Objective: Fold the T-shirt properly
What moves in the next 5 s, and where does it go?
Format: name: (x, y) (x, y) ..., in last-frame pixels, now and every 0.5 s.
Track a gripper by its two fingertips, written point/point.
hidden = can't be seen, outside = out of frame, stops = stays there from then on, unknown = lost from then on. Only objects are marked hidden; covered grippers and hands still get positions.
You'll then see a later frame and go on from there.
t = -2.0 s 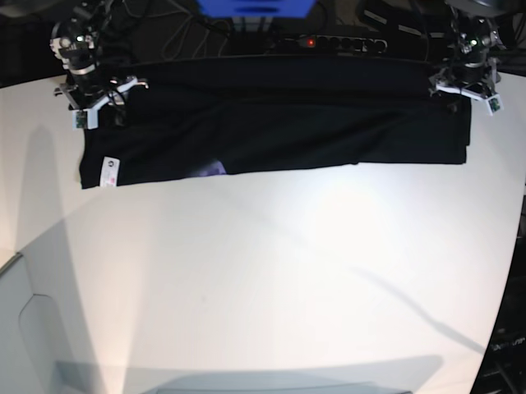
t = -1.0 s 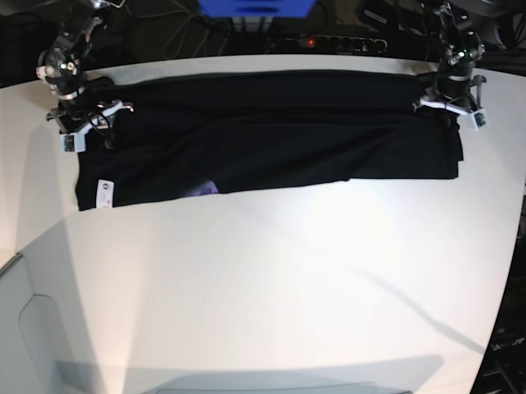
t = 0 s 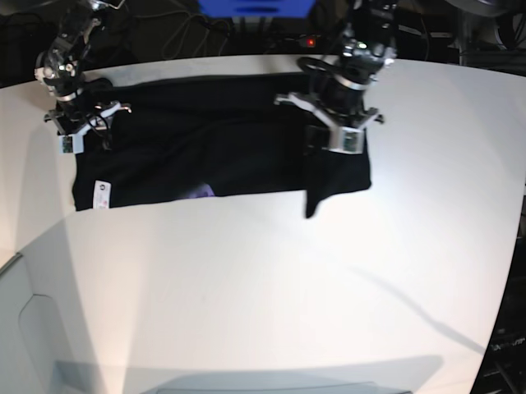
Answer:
black T-shirt with sun print: (222, 140) (212, 140) (205, 140) stops
robot's left gripper: (303, 146)/(297, 145) (245, 135)/(240, 132) (235, 136)/(229, 132) (279, 161)/(248, 144) (237, 133)/(221, 120) (205, 152)/(189, 137) (331, 163)/(312, 155) (336, 156)/(319, 149) stops
robot's right gripper: (112, 144)/(94, 145) (112, 144)/(94, 145) (113, 144)/(94, 145) (112, 144)/(94, 146) (113, 146)/(95, 148) (105, 150)/(85, 150) (98, 163)/(75, 162) (98, 160)/(77, 158) (95, 161)/(85, 159) (97, 157)/(94, 157) (102, 186)/(98, 186)

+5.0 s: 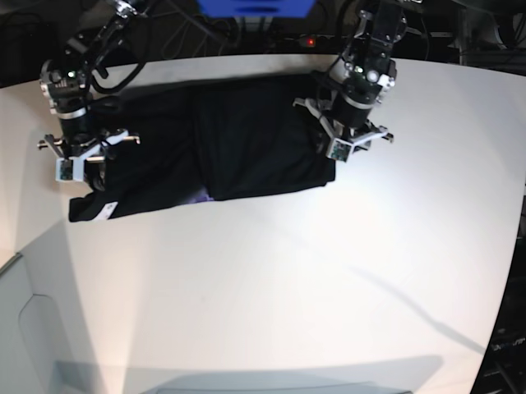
black T-shirt with sun print: (207, 143) (251, 141) (261, 140) (266, 140) (283, 138) (300, 136) (311, 135) (311, 135) (312, 135) stops
robot's left gripper: (336, 155)/(319, 148) (337, 155)/(319, 148) (337, 157)/(319, 150) (384, 148)/(366, 147) (376, 157)/(358, 156) (400, 156)/(382, 158) (441, 145)/(425, 150) (466, 126)/(451, 133) (469, 129)/(454, 136) (487, 129)/(473, 136) (487, 129)/(472, 136)
robot's right gripper: (102, 186)/(98, 186) (256, 172)/(252, 174) (291, 139)/(287, 142) (303, 150)/(299, 153) (327, 143)/(325, 147) (347, 130)/(345, 134) (366, 114)/(354, 138) (328, 171)/(308, 194) (328, 86)/(319, 111) (331, 87)/(324, 116) (282, 148)/(267, 174)

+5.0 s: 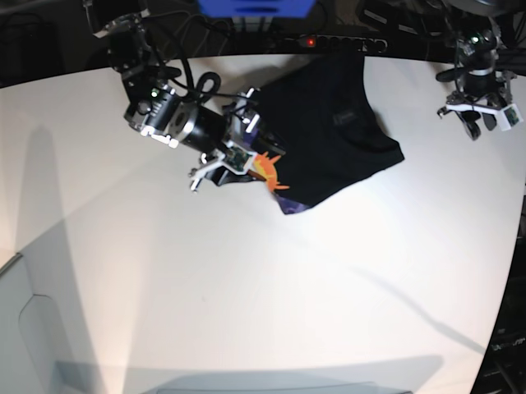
black T-shirt with sun print: (316, 134) (315, 134) (311, 135) (309, 136) (307, 137) (301, 145) (275, 159) (228, 164) (223, 172) stops
robot's left gripper: (487, 129)/(472, 136) (448, 103)/(436, 112) (406, 98)/(389, 110) (375, 114)/(358, 125) (367, 112)/(351, 121) (354, 127)/(349, 128) (303, 191)/(299, 187) (236, 214)/(235, 209) (209, 229)/(213, 205) (237, 309)/(229, 282) (409, 223)/(387, 209)
robot's right gripper: (282, 148)/(267, 174) (275, 130)/(261, 151) (271, 148)/(255, 170) (266, 153)/(249, 175) (265, 154)/(248, 176) (239, 174)/(219, 194) (178, 207)/(154, 217) (142, 189)/(118, 195) (143, 181)/(119, 187) (152, 189)/(127, 195) (186, 152)/(177, 157)

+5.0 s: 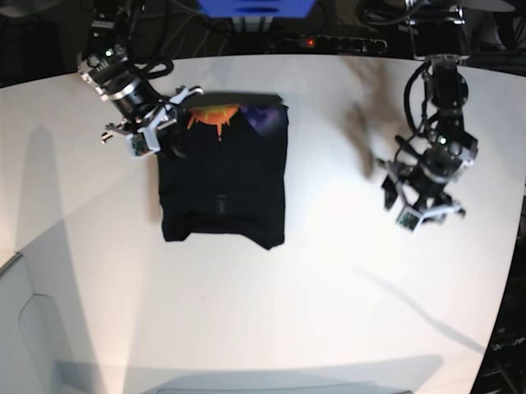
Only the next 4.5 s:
robot's left gripper: (409, 223)/(387, 209) (422, 175)/(401, 163) (431, 131)/(409, 121) (434, 87)/(412, 79) (383, 3)/(381, 2) (392, 16)/(390, 16) (385, 13)/(384, 13) (382, 14)/(381, 14) (368, 7)/(367, 7) (374, 6)/(373, 6)
robot's right gripper: (186, 152)/(177, 157) (188, 143)/(182, 146) (258, 133)/(253, 136) (250, 113)/(245, 117) (223, 68)/(217, 70) (214, 52)/(209, 55) (147, 70)/(142, 72) (144, 26)/(140, 27) outside outside

